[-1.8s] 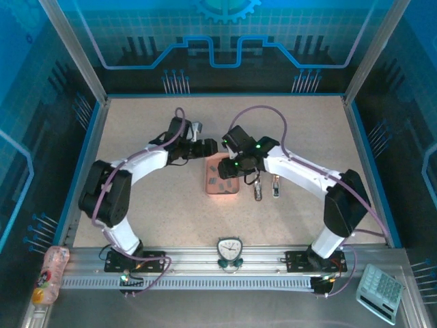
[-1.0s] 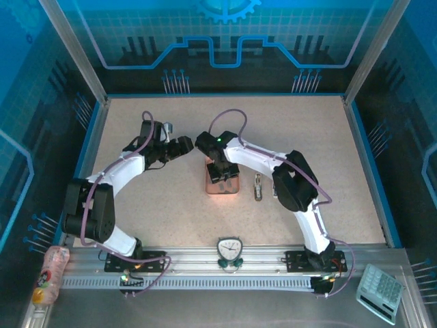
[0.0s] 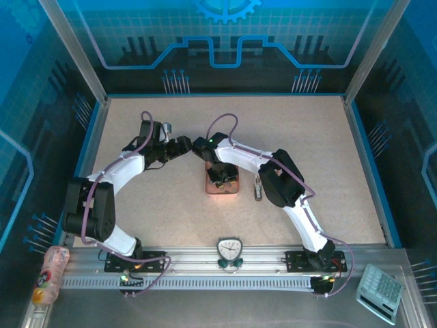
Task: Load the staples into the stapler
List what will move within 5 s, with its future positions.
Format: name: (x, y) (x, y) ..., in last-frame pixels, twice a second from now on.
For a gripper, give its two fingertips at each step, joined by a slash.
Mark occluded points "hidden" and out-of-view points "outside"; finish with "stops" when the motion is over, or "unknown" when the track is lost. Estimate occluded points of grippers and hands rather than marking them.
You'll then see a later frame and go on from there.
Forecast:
strip of staples: (229, 184) (227, 184) (227, 184) (227, 184) (227, 183) (234, 181) (255, 204) (272, 223) stops
robot's left gripper: (176, 154)/(190, 147) (176, 154)/(190, 147) (176, 154)/(190, 147) (176, 154)/(190, 147) (176, 154)/(190, 147) (176, 153)/(190, 146) (177, 161)/(191, 156) (184, 167)/(198, 166) stops
robot's right gripper: (224, 186)/(231, 183) (221, 185)/(228, 182) (224, 184)/(231, 182) (225, 186)/(231, 184) (226, 186)/(228, 185) (229, 175)/(232, 174) (259, 204)/(262, 204) (269, 223)/(273, 223) stops

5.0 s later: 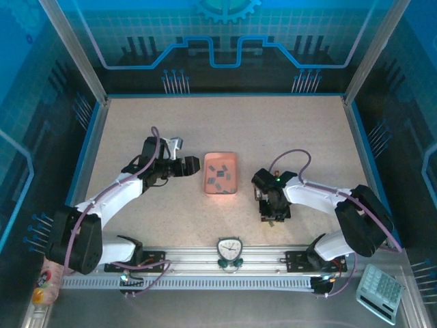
robot's left gripper: (185, 166)/(199, 165) (185, 166)/(200, 165) (185, 167)/(200, 165) (187, 165)/(201, 164) (195, 157)/(207, 161) (209, 156)/(218, 167) (218, 170)/(222, 186) stops
robot's right gripper: (267, 221)/(273, 221) (268, 221)/(274, 221) (268, 221)/(271, 221) (269, 206)/(272, 206) (274, 184)/(277, 184) stops

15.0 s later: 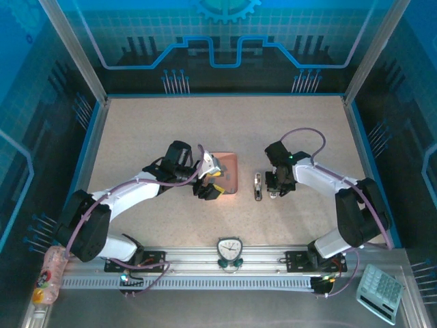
pink and white stapler: (274, 185) (273, 188) (273, 184) (274, 190) (272, 191) (272, 191) (272, 191) (272, 191) (272, 191) (268, 188) (256, 180)
robot's right gripper: (272, 189)/(276, 189) (271, 192)/(274, 192) (272, 188)/(275, 188) (272, 195)/(276, 195) (272, 190)/(275, 190) (272, 195)/(274, 195) (272, 193)/(275, 193) (271, 194)/(277, 195) (271, 197)/(276, 197) (272, 196)/(275, 196) (263, 185)/(265, 185)

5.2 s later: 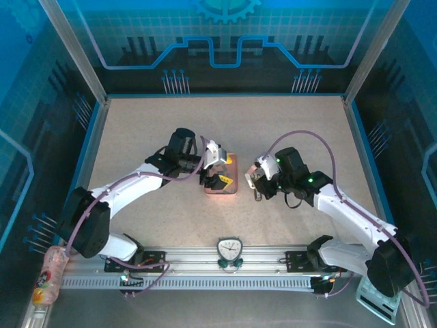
pink and white stapler: (251, 177) (244, 180) (236, 182) stops
robot's left gripper: (231, 164)/(232, 182) (235, 171)/(233, 189) (237, 177)/(235, 190) (236, 181)/(235, 187) stops
robot's right gripper: (255, 184)/(256, 183) (244, 189)/(245, 187) (242, 189)/(243, 187) (243, 189)/(244, 187) (245, 187)/(246, 185) (274, 186)/(276, 186) (279, 198)/(282, 198) (279, 198)/(286, 198) (278, 197)/(286, 197) (279, 199)/(285, 200) (281, 200)/(285, 200)

